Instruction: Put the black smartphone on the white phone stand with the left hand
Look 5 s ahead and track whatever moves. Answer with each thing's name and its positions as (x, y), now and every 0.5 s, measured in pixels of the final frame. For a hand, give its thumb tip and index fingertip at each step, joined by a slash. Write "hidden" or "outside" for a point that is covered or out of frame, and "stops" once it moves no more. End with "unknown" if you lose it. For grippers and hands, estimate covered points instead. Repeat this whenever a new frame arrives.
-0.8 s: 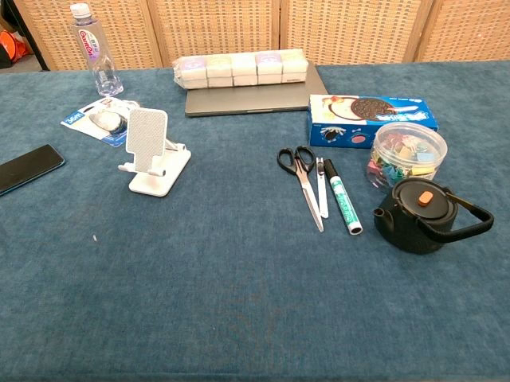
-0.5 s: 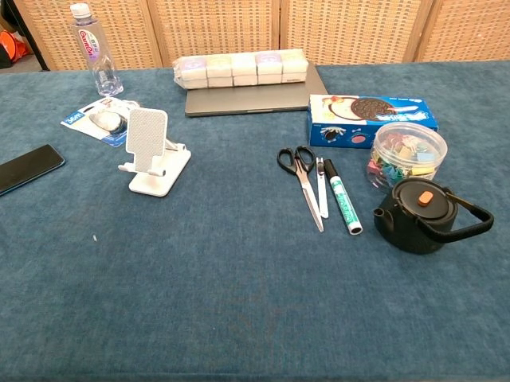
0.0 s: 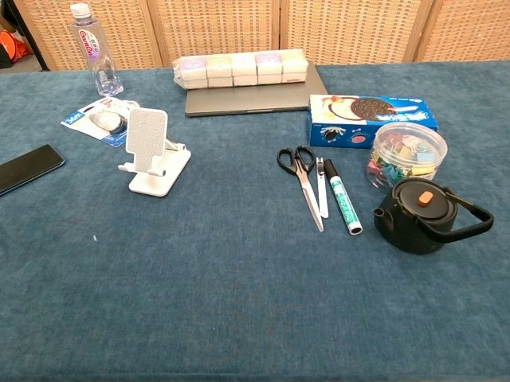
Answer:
black smartphone: (22, 170) (22, 170) (22, 170) (22, 170) (22, 172) (21, 175) (18, 167) (12, 124) (6, 56) (35, 44) (83, 66)
left robot hand: outside outside outside (22, 189)/(14, 144) (25, 190)/(18, 153) (28, 193)/(21, 164) (25, 185)/(19, 158) (17, 148)/(14, 108) outside outside (63, 77)/(117, 65)

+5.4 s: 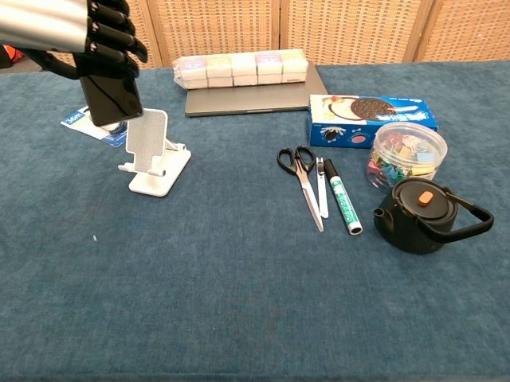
black smartphone: (102, 67) (126, 81) (142, 94) (146, 104) (147, 110) (146, 111) stops
left robot hand: (81, 75)/(137, 74) (105, 94)/(159, 98) (119, 105)/(173, 115) (122, 112)/(175, 126) (123, 117)/(175, 133) (122, 117)/(173, 133) (120, 116)/(172, 133) (120, 117)/(183, 135) (117, 117)/(193, 134) (75, 82)/(152, 89) (18, 34)/(92, 28)

